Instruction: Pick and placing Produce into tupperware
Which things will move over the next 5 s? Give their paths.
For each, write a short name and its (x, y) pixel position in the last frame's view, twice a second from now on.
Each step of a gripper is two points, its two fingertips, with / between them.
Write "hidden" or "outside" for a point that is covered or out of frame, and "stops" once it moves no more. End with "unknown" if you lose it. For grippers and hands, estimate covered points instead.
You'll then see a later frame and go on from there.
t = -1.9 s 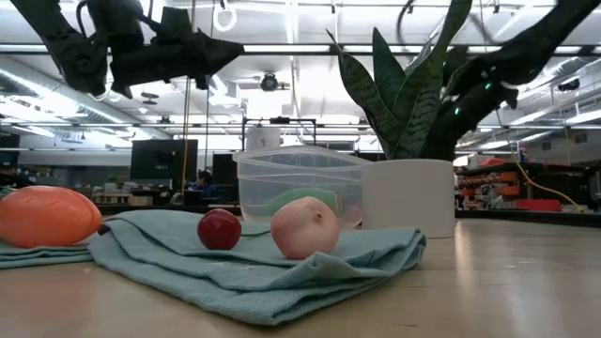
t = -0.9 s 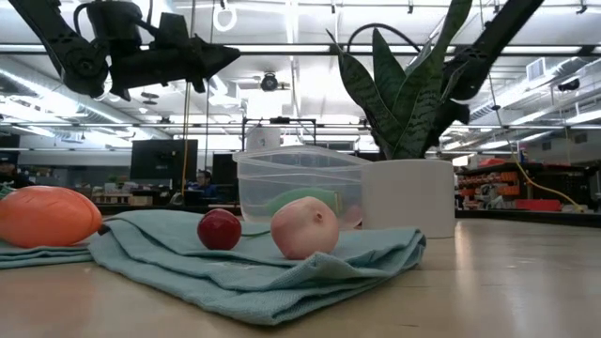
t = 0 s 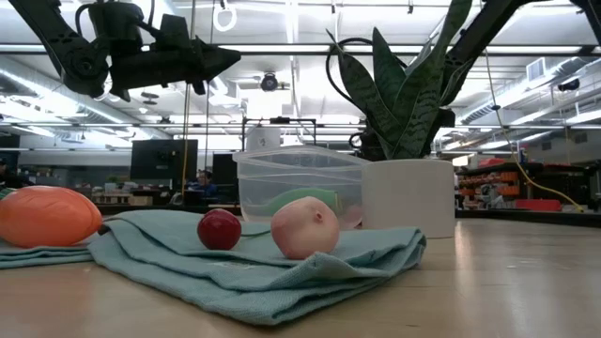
robot's right gripper: (368, 197)/(373, 206) (370, 197)/(375, 208) (370, 200)/(375, 210) (369, 201)/(375, 211) (369, 202)/(374, 212) (368, 202)/(374, 212) (368, 203)/(374, 212) (369, 203)/(374, 213) (370, 206)/(374, 212) (372, 210)/(373, 212) (369, 215)/(376, 222)

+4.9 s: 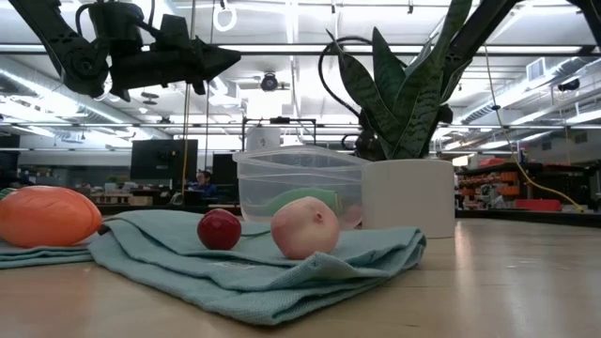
red strawberry: (354, 216) (354, 216) (354, 216) (354, 216) (354, 216) (354, 216) (354, 216) (354, 216) (359, 208) (339, 160) (307, 103)
robot's right gripper: (370, 211)/(377, 218) (365, 215)/(369, 220) (370, 219)/(370, 219) (359, 194)/(359, 194) (372, 191)/(375, 200) (366, 193)/(369, 203) (369, 203)/(371, 212) (368, 207)/(369, 207) (366, 204)/(366, 204) (347, 153)/(347, 154) (326, 97)/(326, 97)

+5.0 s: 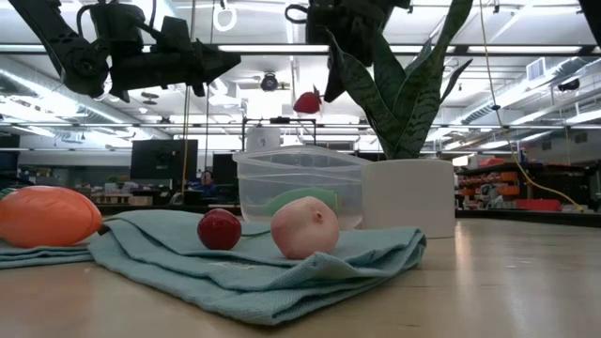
red strawberry: (307, 103) (308, 115) (312, 131) (316, 158) (326, 202) hidden hidden hidden hidden hidden hidden
snake plant in white pot: (405, 131) (413, 131) (421, 131) stops
robot's right gripper: (326, 97)/(326, 97) (326, 109)/(326, 109) (329, 124)/(329, 124) (327, 119)/(326, 124) (298, 62)/(298, 71) outside (418, 56)/(398, 74) (433, 140)/(386, 157) (330, 172)/(315, 172) (328, 196)/(313, 197) (306, 215)/(298, 208)

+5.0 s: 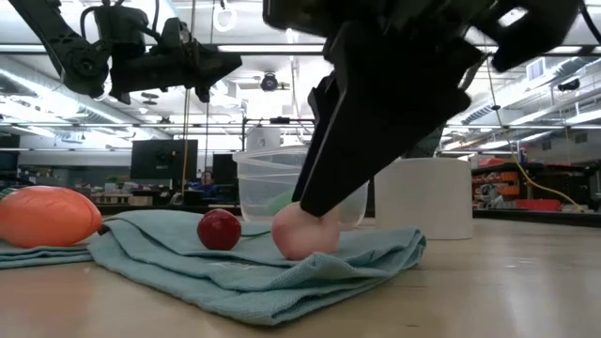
pink peach: (305, 228) (305, 230) (300, 231) (296, 224) (292, 217) (282, 190) (248, 84) (263, 93) (283, 127) (258, 207) (261, 212)
robot's right gripper: (306, 215)/(298, 208) (305, 220)/(297, 216) (309, 265)/(298, 252) (305, 261)/(297, 252) (306, 260)/(298, 252) (275, 210)/(273, 212) (251, 93)/(250, 106) (266, 100)/(266, 107) (284, 129)/(286, 133) (284, 127)/(286, 133) (278, 102)/(279, 113)

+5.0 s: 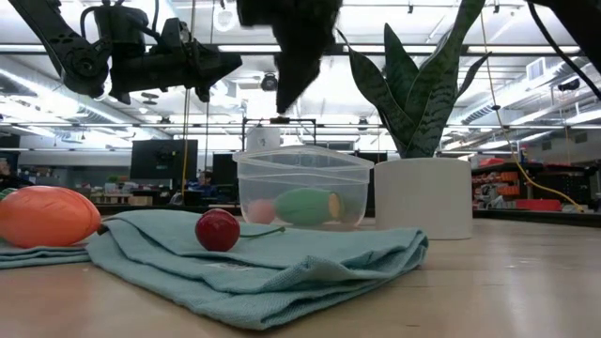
robot's right gripper: (278, 102)/(279, 113) outside outside outside outside outside (236, 22)/(210, 58) (283, 172)/(254, 174) (269, 184)/(246, 183) (267, 195)/(247, 193) (274, 241)/(251, 233)

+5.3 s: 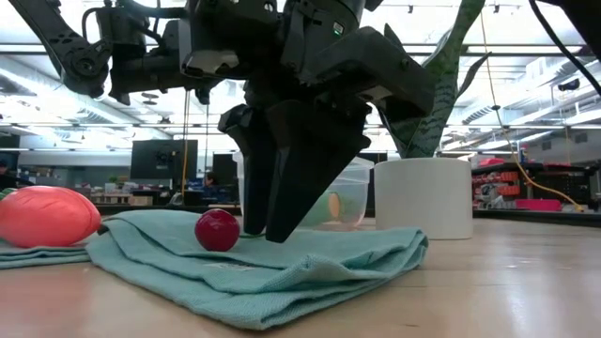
dark red cherry: (218, 230) (218, 230) (218, 230) (216, 230) (222, 233) (212, 231) (207, 230) (208, 232) (211, 233) (208, 235) (199, 235)
folded teal cloth: (256, 267) (256, 267) (256, 267) (256, 267) (256, 269) (251, 270) (249, 270) (249, 270) (245, 269) (238, 270) (233, 271)
robot's right gripper: (273, 240)/(252, 234) (271, 240)/(253, 234) (266, 238)/(256, 235) (265, 238)/(260, 236) (280, 279)/(272, 276) (248, 234)/(247, 234) (259, 190)/(257, 191) (281, 222)/(266, 222) (295, 262)/(283, 258) (283, 261)/(281, 261) (274, 252)/(269, 251)

